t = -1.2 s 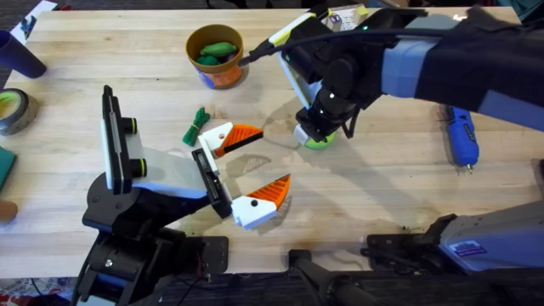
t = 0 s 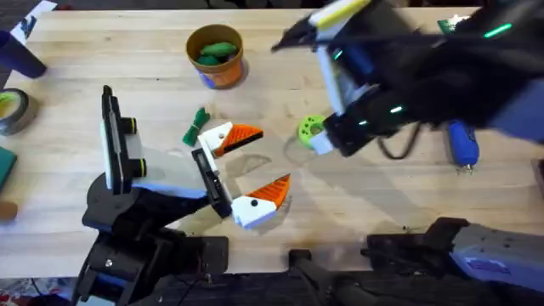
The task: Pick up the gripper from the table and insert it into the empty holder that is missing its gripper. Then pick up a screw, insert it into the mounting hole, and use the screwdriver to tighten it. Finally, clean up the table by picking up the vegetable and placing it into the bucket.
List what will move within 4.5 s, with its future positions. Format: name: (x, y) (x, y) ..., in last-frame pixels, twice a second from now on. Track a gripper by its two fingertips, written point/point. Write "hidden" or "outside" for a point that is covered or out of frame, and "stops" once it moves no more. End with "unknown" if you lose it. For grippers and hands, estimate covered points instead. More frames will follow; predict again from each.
robot's right gripper: (324, 140)/(338, 131) (315, 145)/(327, 137) (317, 144)/(330, 136) (323, 141)/(323, 141) (325, 139)/(325, 139) (298, 86)/(298, 86) (234, 116)/(234, 116) (219, 131)/(219, 131) stops

